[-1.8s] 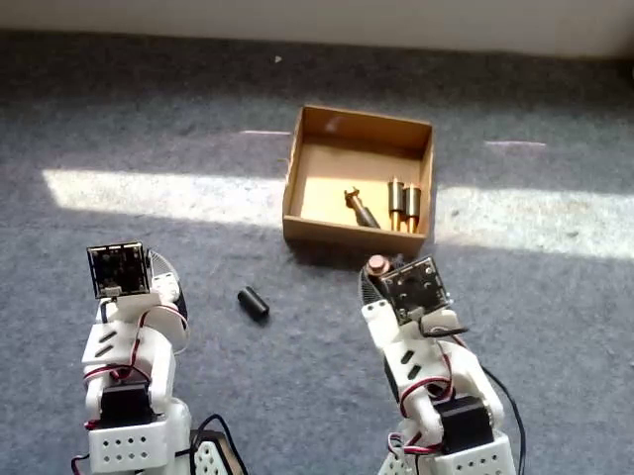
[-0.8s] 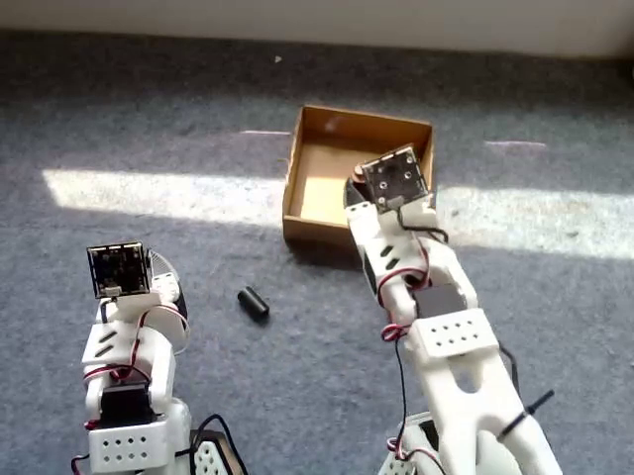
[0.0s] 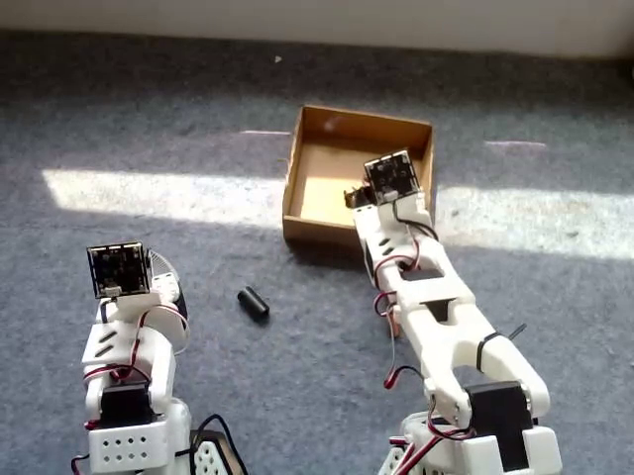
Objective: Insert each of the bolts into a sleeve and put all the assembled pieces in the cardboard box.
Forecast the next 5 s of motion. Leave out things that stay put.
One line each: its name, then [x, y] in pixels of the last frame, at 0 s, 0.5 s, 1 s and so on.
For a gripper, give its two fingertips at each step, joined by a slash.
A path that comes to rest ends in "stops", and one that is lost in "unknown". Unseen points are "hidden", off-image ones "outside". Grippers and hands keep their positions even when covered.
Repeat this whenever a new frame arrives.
left gripper: [145, 251]/[152, 250] [145, 251]/[152, 250] [143, 251]/[150, 250] [128, 255]/[134, 253] stops
right gripper: [362, 194]/[383, 189] [355, 198]/[386, 191] [296, 261]/[324, 247] [257, 296]/[282, 276] [248, 308]/[272, 288] [247, 313]/[267, 295] [251, 309]/[267, 296] [272, 286]/[288, 275] [346, 273]/[365, 265] [379, 285]/[400, 279] [399, 302]/[421, 298]

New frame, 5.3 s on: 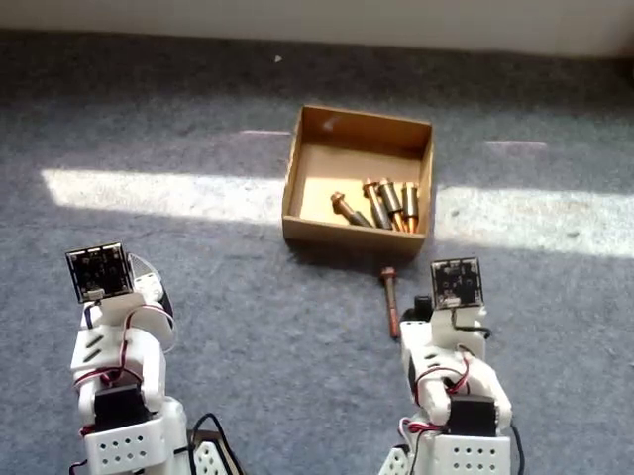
black cylindrical sleeve: [423, 311] [449, 312] [474, 310] stops
left gripper: [124, 255]/[131, 253] [129, 255]/[136, 254] [138, 255]/[145, 254] [187, 255]/[194, 256] [236, 257]/[243, 259] [271, 259]/[279, 261] [289, 255]/[300, 257] [335, 262]/[356, 263] [354, 271]/[379, 271] [365, 279]/[392, 279] [375, 287]/[403, 287]
right gripper: [411, 312]/[434, 310] [437, 310]/[460, 313] [462, 306]/[484, 314] stops

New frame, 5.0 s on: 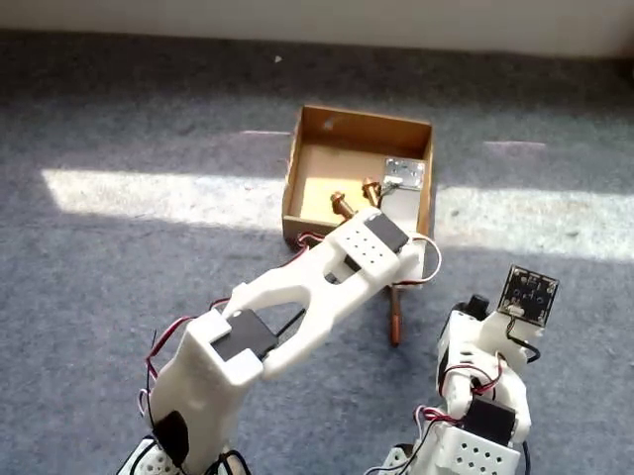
black cylindrical sleeve: [474, 309] [474, 309] [474, 309] [474, 309] [474, 309] [474, 309] [474, 309] [474, 309] [474, 309] [435, 266] [347, 245]
copper bolt with reddish tip: [394, 309] [391, 316] [390, 316] [389, 316] [381, 311] [368, 303] [355, 295] [340, 280] [325, 272] [290, 249] [237, 216]
left gripper: [375, 287]/[403, 287] [379, 297]/[408, 299] [377, 304]/[401, 306] [381, 306]/[397, 308] [375, 302]/[388, 303] [362, 293]/[375, 294] [349, 284]/[362, 285] [333, 267]/[346, 268] [315, 253]/[331, 253] [278, 232]/[298, 230] [222, 203]/[241, 197]
right gripper: [463, 305]/[485, 313] [463, 305]/[485, 313] [463, 305]/[485, 313] [463, 305]/[485, 313] [463, 305]/[485, 313] [463, 305]/[485, 313] [463, 305]/[485, 313] [463, 305]/[485, 313] [463, 305]/[485, 313] [420, 264]/[447, 265] [333, 245]/[360, 237]

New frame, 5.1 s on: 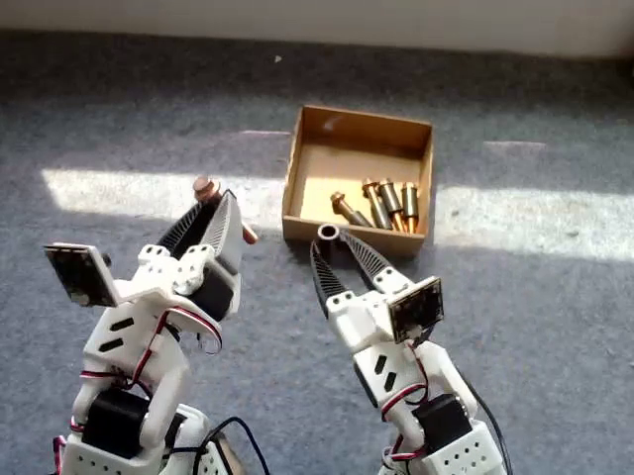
black cylindrical sleeve: [328, 242] [322, 255] [316, 267] [311, 276] [310, 271] [309, 268] [313, 263] [315, 255] [314, 254] [312, 260] [323, 258]
copper bolt with reddish tip: [225, 209] [249, 219] [273, 230] [292, 238] [290, 235] [290, 232] [297, 233] [307, 246] [309, 250] [310, 256] [322, 256]
left gripper: [209, 197]/[229, 190] [233, 208]/[254, 202] [257, 218]/[278, 215] [276, 226]/[298, 224] [273, 223]/[295, 220] [273, 221]/[295, 218] [282, 225]/[303, 222] [294, 237]/[318, 237] [296, 242]/[320, 243] [296, 245]/[321, 250] [293, 247]/[320, 257]
right gripper: [314, 242]/[341, 233] [308, 256]/[333, 242] [301, 269]/[325, 252] [296, 278]/[318, 259] [295, 274]/[315, 254] [295, 271]/[314, 251] [299, 265]/[319, 246] [303, 258]/[325, 240] [302, 257]/[324, 241] [300, 261]/[323, 246] [309, 257]/[334, 242]

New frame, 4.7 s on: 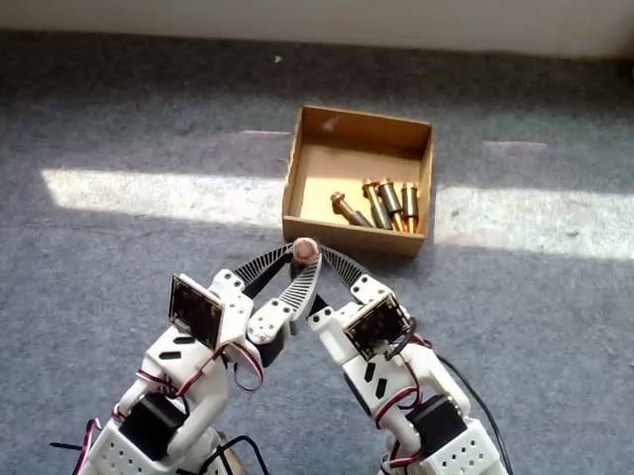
black cylindrical sleeve: [312, 264] [330, 254] [358, 251] [371, 253] [371, 255] [378, 271] [380, 238] [382, 205] [382, 196] stops
copper bolt with reddish tip: [310, 260] [330, 253] [358, 250] [371, 252] [371, 254] [378, 271] [381, 241] [384, 211] [385, 203] stops
left gripper: [296, 245]/[321, 253] [290, 247]/[320, 260] [245, 276]/[269, 283] [177, 272]/[183, 274] [176, 264]/[182, 265] stops
right gripper: [299, 264]/[322, 248] [316, 252]/[342, 237] [341, 241]/[373, 235] [354, 242]/[385, 239] [355, 246]/[386, 242] [362, 263]/[391, 254] [364, 231]/[391, 224] [367, 200]/[391, 193] [369, 191]/[392, 186] [366, 194]/[394, 187] [380, 179]/[405, 175]

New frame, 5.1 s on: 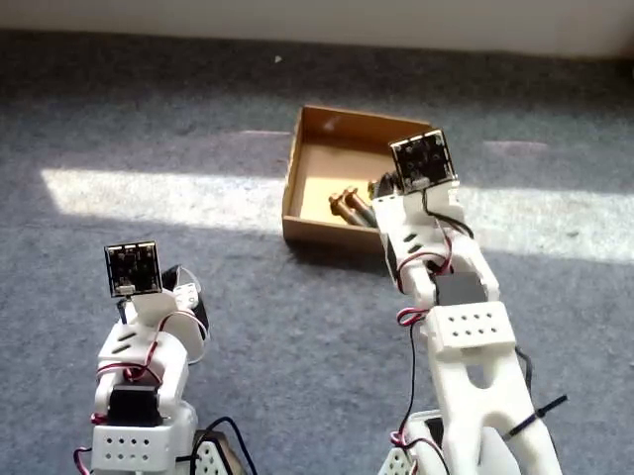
left gripper: [177, 265]/[183, 266] [177, 265]/[183, 266] [177, 265]/[183, 266] [177, 265]/[183, 266] [177, 265]/[183, 266] [177, 265]/[183, 266] [178, 273]/[184, 274] [182, 313]/[189, 314] [183, 337]/[190, 338] stops
right gripper: [383, 176]/[407, 172] [390, 216]/[402, 213] [392, 243]/[400, 240] [391, 256]/[399, 254] [390, 275]/[398, 274] [391, 318]/[399, 317] [396, 341]/[404, 340] stops

